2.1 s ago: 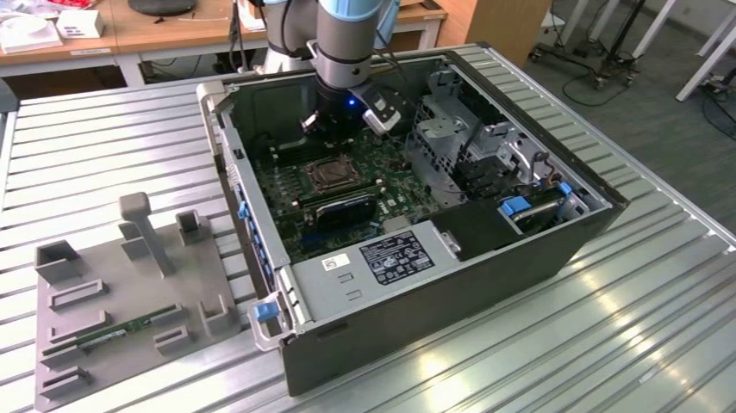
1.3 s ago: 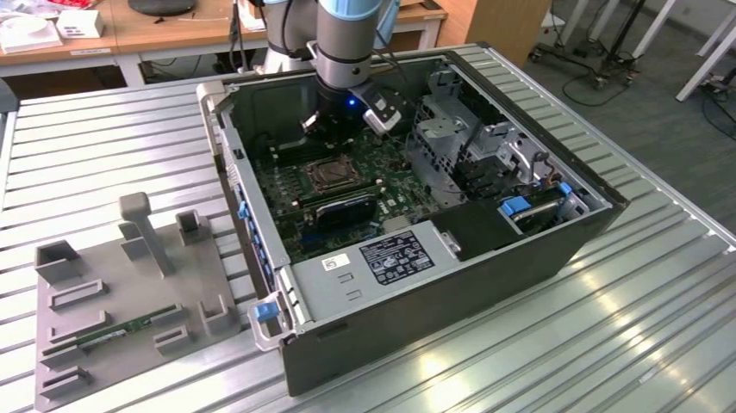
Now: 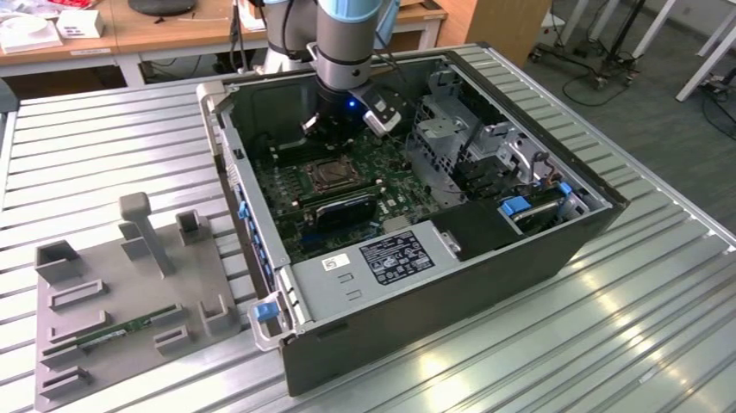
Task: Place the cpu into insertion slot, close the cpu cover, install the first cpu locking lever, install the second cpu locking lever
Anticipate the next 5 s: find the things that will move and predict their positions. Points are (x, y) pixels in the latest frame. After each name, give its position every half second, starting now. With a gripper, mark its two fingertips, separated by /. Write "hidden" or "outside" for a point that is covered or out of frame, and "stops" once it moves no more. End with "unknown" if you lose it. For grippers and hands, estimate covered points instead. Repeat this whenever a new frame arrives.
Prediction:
gripper: (335, 155)/(335, 156) (335, 155)/(335, 155) (335, 155)/(335, 155) (335, 152)/(335, 152) (335, 148)/(335, 148) (335, 143)/(335, 143) stops

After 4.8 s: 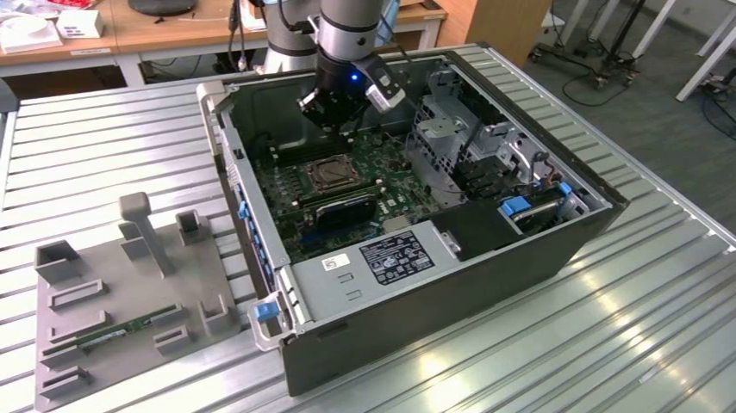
gripper: (332, 139)/(331, 139) (332, 141)/(332, 141) (334, 145)/(333, 145) (336, 152)/(335, 152) stops

